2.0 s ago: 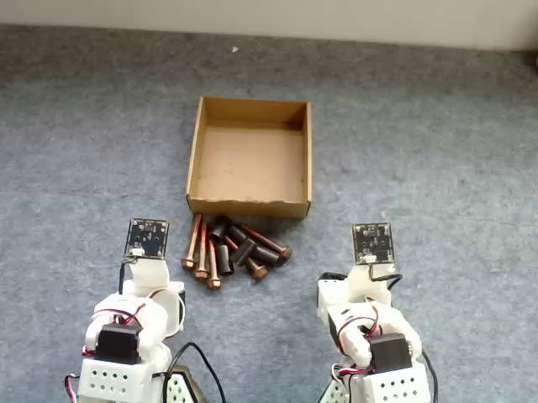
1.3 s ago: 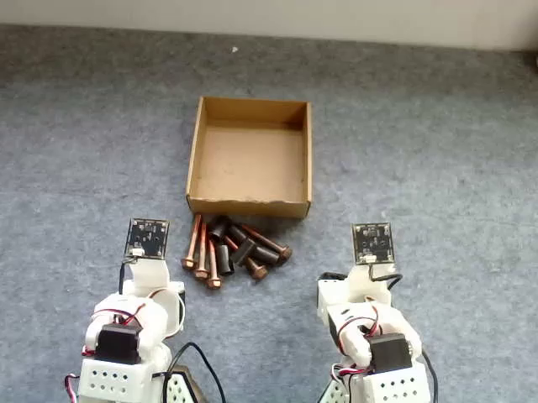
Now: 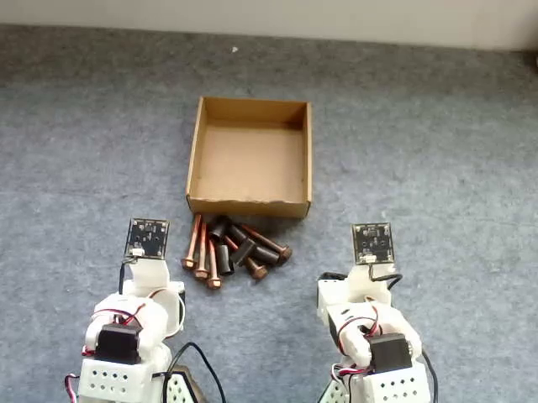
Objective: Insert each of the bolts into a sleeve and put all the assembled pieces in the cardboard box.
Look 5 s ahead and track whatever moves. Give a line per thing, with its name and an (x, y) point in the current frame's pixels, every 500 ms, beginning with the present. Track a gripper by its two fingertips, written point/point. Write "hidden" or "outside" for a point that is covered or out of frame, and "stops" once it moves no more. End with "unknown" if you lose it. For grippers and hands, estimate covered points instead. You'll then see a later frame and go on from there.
left gripper: (155, 287)/(165, 289) (137, 280)/(147, 280) (129, 281)/(140, 283) (129, 281)/(140, 283) (129, 281)/(140, 283) (129, 281)/(140, 283) (129, 281)/(140, 283) (129, 280)/(140, 282) (152, 272)/(160, 277) (189, 259)/(194, 270) (227, 246)/(228, 263)
right gripper: (345, 284)/(356, 283) (343, 284)/(354, 283) (333, 273)/(344, 269) (303, 270)/(318, 260) (274, 266)/(292, 251) (257, 262)/(275, 244) (259, 259)/(273, 245) (267, 249)/(280, 238) (301, 245)/(315, 237) (349, 246)/(364, 245) (397, 248)/(414, 252)

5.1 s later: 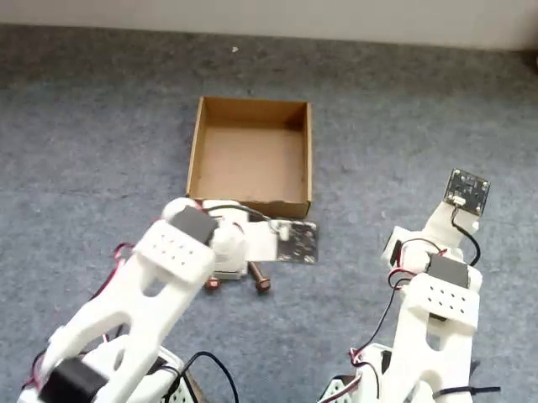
copper bolt: (254, 267) (254, 267) (258, 263) (259, 244) (246, 208) (233, 172) (215, 154) (204, 157) (207, 178) (205, 176) (213, 184)
black sleeve: hidden hidden hidden hidden hidden (343, 212) (313, 202) (263, 203) (236, 214) (232, 220) (233, 223)
left gripper: (235, 243)/(235, 262) (251, 250)/(242, 271) (261, 257)/(252, 270) (261, 241)/(258, 249) (244, 204)/(248, 210) (226, 166)/(239, 172) (207, 149)/(225, 151) (194, 149)/(213, 147) (192, 172)/(214, 169) (190, 171)/(212, 167) (199, 179)/(221, 175)
right gripper: (407, 249)/(424, 254) (407, 249)/(424, 254) (407, 249)/(424, 254) (396, 243)/(413, 247) (368, 230)/(388, 232) (341, 216)/(362, 216) (298, 202)/(323, 197) (248, 205)/(272, 195) (222, 219)/(244, 202) (217, 230)/(239, 207) (219, 234)/(239, 210)

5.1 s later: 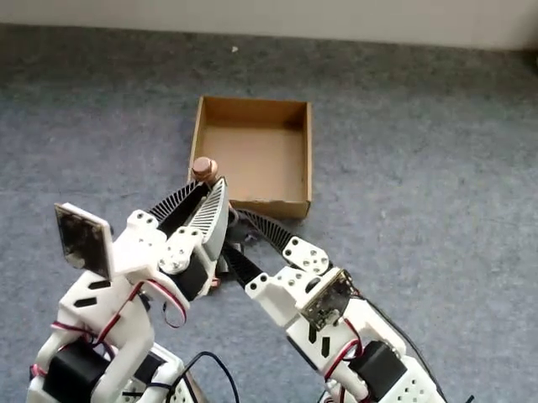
copper bolt: (215, 186) (215, 192) (220, 197) (233, 215) (247, 213) (257, 192) (267, 172) hidden hidden hidden (296, 178)
black sleeve: (233, 223) (234, 225) (235, 225) (238, 225) (247, 212) (257, 191) (267, 169) hidden hidden hidden (296, 174)
left gripper: (201, 181)/(224, 177) (200, 188)/(224, 184) (206, 193)/(229, 191) (215, 201)/(249, 210) (199, 213)/(235, 226) (164, 226)/(194, 234) (129, 240)/(153, 242) (115, 245)/(137, 245) stops
right gripper: (219, 234)/(240, 210) (220, 235)/(239, 212) (221, 236)/(239, 212) (228, 233)/(245, 208) (238, 218)/(256, 195) (247, 196)/(266, 180) (256, 174)/(277, 164) (265, 173)/(289, 165) (274, 186)/(303, 178) (249, 224)/(276, 216) (228, 255)/(253, 248)

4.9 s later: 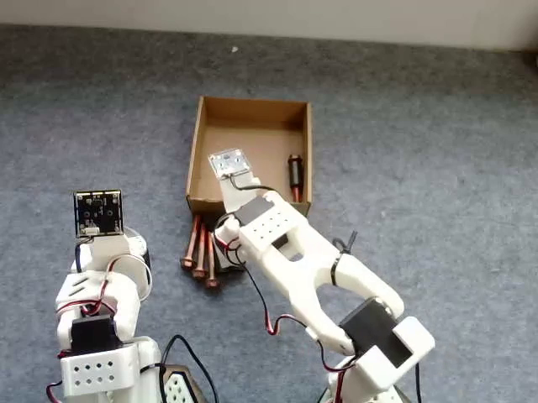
copper bolt: (192, 243) (191, 242) (190, 242) (190, 242) (190, 242) (190, 242) (190, 242) hidden (186, 242) (171, 246) (166, 257)
left gripper: (115, 245)/(137, 245) (115, 245)/(137, 245) (115, 245)/(137, 245) (122, 245)/(144, 246) (129, 244)/(150, 248) (140, 243)/(160, 248) (165, 241)/(184, 246) (180, 237)/(197, 242) (181, 240)/(193, 241) (165, 246)/(177, 241) (156, 255)/(173, 243)
right gripper: (229, 254)/(254, 247) (226, 259)/(251, 251) (229, 260)/(246, 255) (260, 258)/(278, 254) (292, 255)/(309, 253) (318, 254)/(336, 252) (324, 256)/(342, 255) stops

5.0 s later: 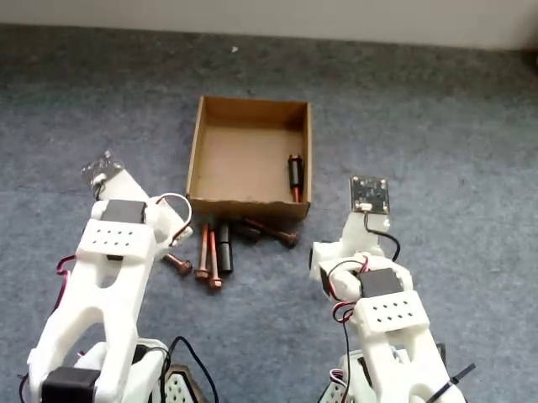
black sleeve: hidden hidden hidden hidden hidden hidden hidden hidden hidden (325, 217) (282, 226)
left gripper: (156, 255)/(173, 243) (148, 241)/(169, 244) (148, 231)/(161, 251) (162, 241)/(162, 263) (166, 245)/(165, 264) (175, 243)/(173, 254) (177, 231)/(175, 242) (175, 219)/(180, 228) (172, 207)/(185, 213) (172, 196)/(193, 199) (186, 184)/(207, 189)
right gripper: (325, 256)/(343, 255) (325, 256)/(343, 255) (325, 256)/(343, 255) (332, 254)/(350, 254) (332, 254)/(350, 254) (332, 254)/(350, 254) (332, 254)/(350, 254) (329, 243)/(348, 243) (324, 226)/(345, 227) (311, 214)/(334, 214) (267, 225)/(290, 215)

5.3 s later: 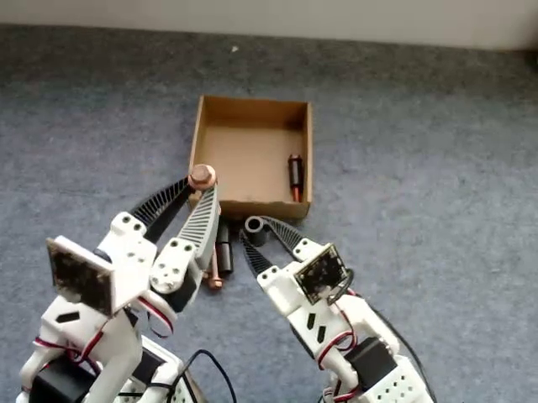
copper bolt: (208, 190) (233, 206) (238, 208) (240, 211) (243, 214) (246, 218) (266, 224) (282, 217) (276, 203) (270, 189) (266, 178)
black sleeve: (256, 231) (246, 232) (243, 233) (244, 232) (246, 231) (248, 229) (266, 224) (282, 217) (276, 202) (270, 188) (265, 176)
left gripper: (193, 177)/(216, 182) (220, 191)/(243, 200) (226, 193)/(248, 202) (228, 196)/(250, 205) (232, 200)/(254, 210) (236, 204)/(257, 215) (240, 214)/(263, 229) (195, 215)/(217, 222) (168, 229)/(190, 234) (140, 243)/(162, 246) (119, 254)/(140, 256)
right gripper: (241, 231)/(263, 217) (232, 238)/(252, 219) (230, 242)/(250, 221) (231, 240)/(252, 220) (234, 237)/(255, 218) (236, 234)/(259, 216) (250, 220)/(277, 208) (266, 209)/(293, 203) (261, 196)/(287, 190) (255, 183)/(281, 177) (251, 172)/(277, 167)

